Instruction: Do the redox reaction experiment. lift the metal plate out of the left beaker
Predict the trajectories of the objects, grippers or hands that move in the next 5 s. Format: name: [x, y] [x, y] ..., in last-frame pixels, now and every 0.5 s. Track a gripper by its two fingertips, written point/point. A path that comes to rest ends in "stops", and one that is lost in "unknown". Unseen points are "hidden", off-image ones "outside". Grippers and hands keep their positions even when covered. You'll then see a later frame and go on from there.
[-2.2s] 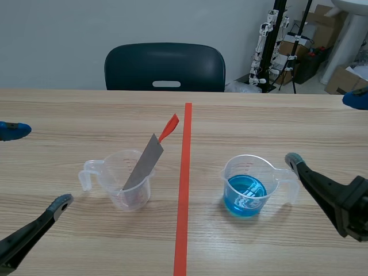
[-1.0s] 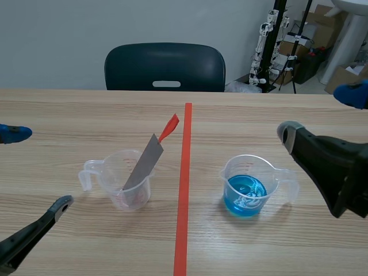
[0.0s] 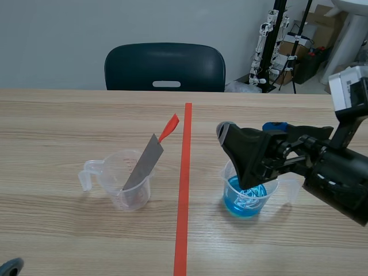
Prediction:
robot's left gripper: outside/[9, 261] outside outside/[44, 275] outside outside outside/[51, 260] stops
robot's right gripper: [228, 131]/[268, 132] [193, 130]/[237, 139] [170, 124]/[218, 135] [140, 137]/[193, 146] [156, 145]/[204, 155] [153, 141]/[201, 150] [138, 142]/[189, 147] [134, 150]/[183, 153] [139, 144]/[179, 147] [147, 144]/[173, 146] [152, 144]/[167, 146]

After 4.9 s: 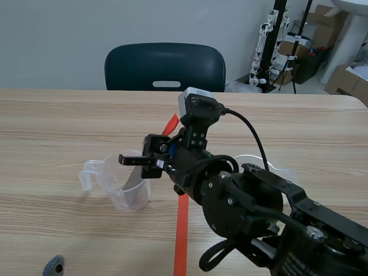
metal plate with red tag: [143, 165] [143, 165] [143, 165] [144, 164] [142, 164] [137, 163] [132, 163] [127, 163] [135, 155] [124, 158] [128, 155]
robot's right gripper: [152, 144]/[168, 146] [153, 146]/[166, 148] [159, 150]/[163, 150] [161, 149]/[162, 149] [158, 148]/[158, 148] [149, 148]/[150, 147] [134, 152]/[135, 151] [133, 152]/[134, 151] [136, 142]/[137, 141] [121, 149]/[121, 148] [130, 147]/[130, 147]

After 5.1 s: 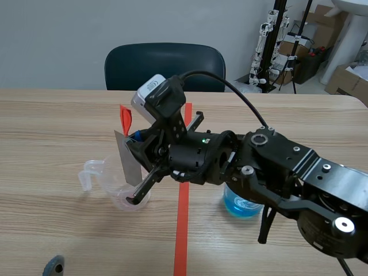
metal plate with red tag: [130, 154] [115, 145] [123, 121] [121, 101] [109, 91] [100, 88] [90, 85] [88, 84] [85, 84] stops
robot's right gripper: [133, 141]/[133, 141] [118, 131]/[118, 130] [127, 100]/[127, 100] [122, 71]/[122, 70] [110, 67]/[111, 66] [99, 63]/[99, 62] [95, 56]/[95, 56] [94, 56]/[95, 55] [90, 56]/[91, 56] stops

